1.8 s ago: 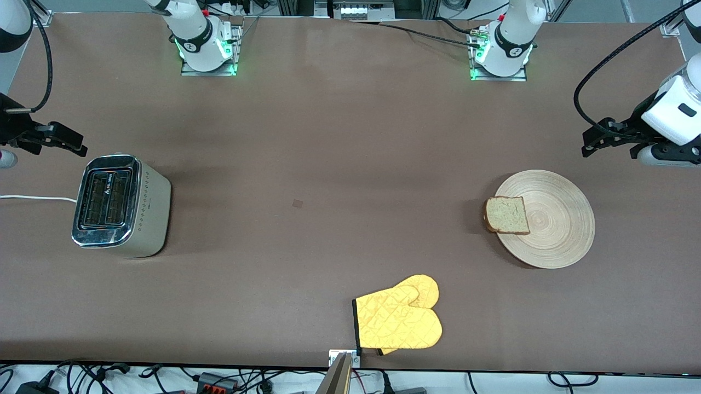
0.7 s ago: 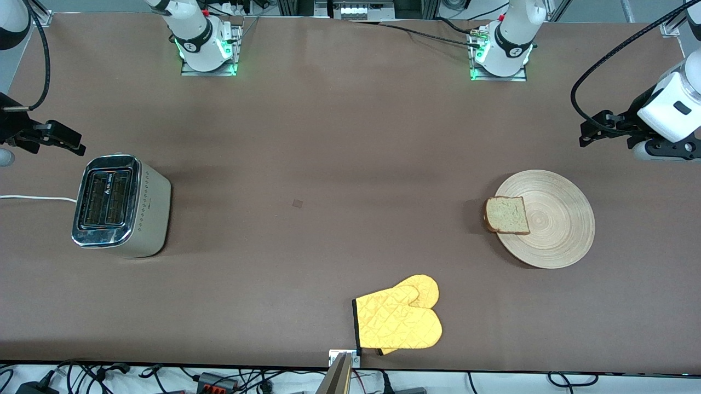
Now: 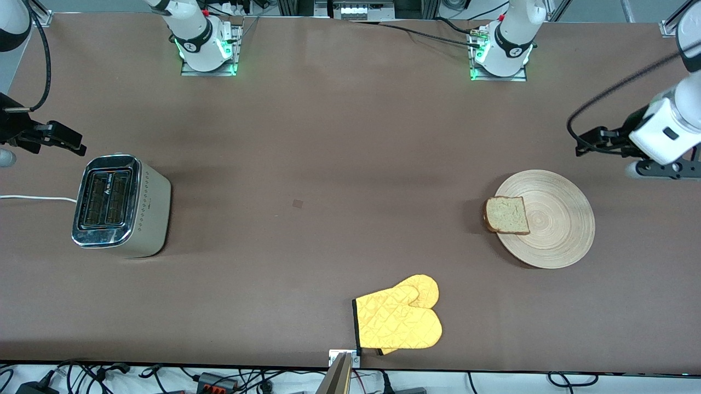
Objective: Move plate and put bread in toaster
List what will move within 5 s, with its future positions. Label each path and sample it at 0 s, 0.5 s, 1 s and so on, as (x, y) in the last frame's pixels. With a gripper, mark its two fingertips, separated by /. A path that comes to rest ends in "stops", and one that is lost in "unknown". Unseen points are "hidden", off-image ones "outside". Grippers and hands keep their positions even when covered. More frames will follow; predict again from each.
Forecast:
round wooden plate: (544, 219) (544, 219) (544, 219) (544, 219) (544, 219) (544, 219) (545, 219) (543, 218) (530, 209) (480, 203) (431, 209)
slice of bread: (506, 216) (506, 216) (506, 216) (506, 216) (506, 216) (506, 216) (506, 215) (503, 213) (491, 201) (445, 188) (395, 196)
robot's left gripper: (579, 152)/(621, 153) (601, 166)/(631, 166) (609, 187)/(624, 189) (599, 199)/(605, 205) (594, 202)/(597, 206) (582, 211)/(582, 214) (577, 212)/(577, 214) (578, 213)/(578, 214) (564, 208)/(564, 209) (519, 206)/(519, 207) (461, 211)/(461, 211)
robot's right gripper: (41, 150)/(83, 152) (41, 150)/(83, 152) (48, 150)/(89, 152) (83, 163)/(123, 161) (105, 171)/(145, 167) stops

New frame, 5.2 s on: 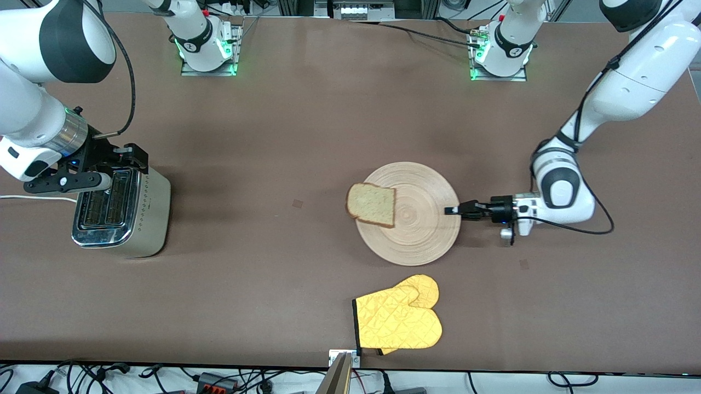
round wooden plate: (409, 213) (376, 217) (363, 213) (355, 210) stops
slice of bread: (371, 205) (339, 212) (326, 208) (318, 206) stops
robot's left gripper: (444, 212)/(444, 213) (412, 211)/(413, 212) (398, 208)/(399, 208) (390, 205)/(391, 205) (387, 203)/(389, 205) (395, 207)/(404, 215) (430, 199)/(437, 217) (454, 195)/(461, 217) (480, 192)/(493, 215) (473, 189)/(499, 210) (497, 200)/(533, 213)
robot's right gripper: (113, 174)/(144, 170) (121, 173)/(147, 171) (162, 187)/(182, 184) (188, 194)/(206, 192) (202, 195)/(218, 193) (220, 200)/(235, 200) (252, 204)/(263, 205) (277, 208)/(287, 208) (283, 208)/(293, 209) (292, 208)/(302, 208) (299, 207)/(302, 207)

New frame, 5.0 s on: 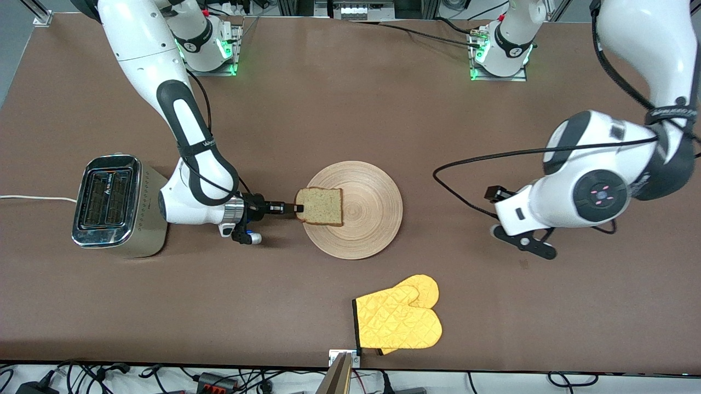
slice of bread: (320, 206) (318, 214) (293, 219) (212, 205) (128, 191) (91, 184) (99, 183) (101, 185) (100, 190) (99, 194) (101, 195)
robot's left gripper: (494, 198)/(529, 213) (539, 192)/(582, 198) (580, 158)/(626, 159) (577, 133)/(621, 133) (575, 129)/(617, 130) (576, 131)/(619, 133) (577, 133)/(620, 134) (579, 140)/(622, 141) (579, 149)/(623, 150) stops
robot's right gripper: (298, 207)/(302, 207) (300, 213)/(302, 213) (275, 218)/(277, 218) (176, 209)/(178, 209) (96, 186)/(99, 187) (68, 179)/(71, 180) (78, 179)/(82, 180) (80, 183)/(84, 183) (80, 189)/(83, 189) stops

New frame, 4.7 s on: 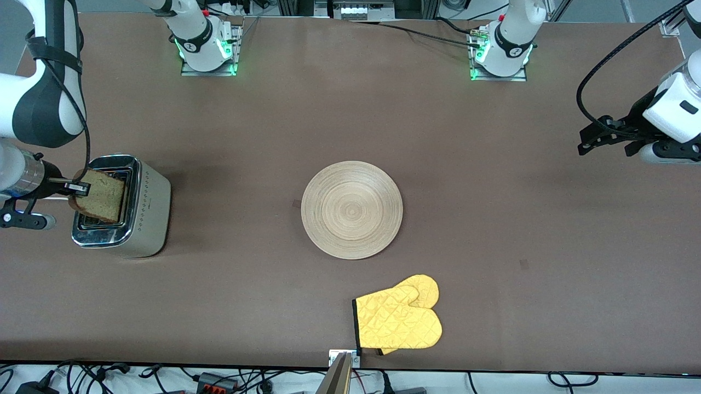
robot's right gripper: (78, 192)/(82, 192) (84, 192)/(88, 193) (91, 192)/(95, 193) (100, 195)/(103, 195) (92, 197)/(111, 200) (54, 192)/(95, 199) (40, 188)/(83, 195) (33, 186)/(72, 193) (22, 182)/(65, 188) (37, 158)/(77, 164) (44, 159)/(85, 163)

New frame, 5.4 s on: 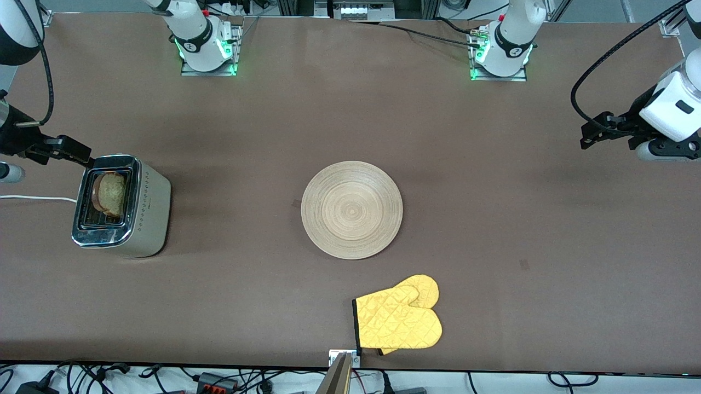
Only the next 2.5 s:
robot's right gripper: (49, 161)/(90, 165) (53, 166)/(94, 170) (44, 165)/(85, 169) (46, 158)/(87, 162) (49, 155)/(90, 156) (49, 149)/(90, 151)

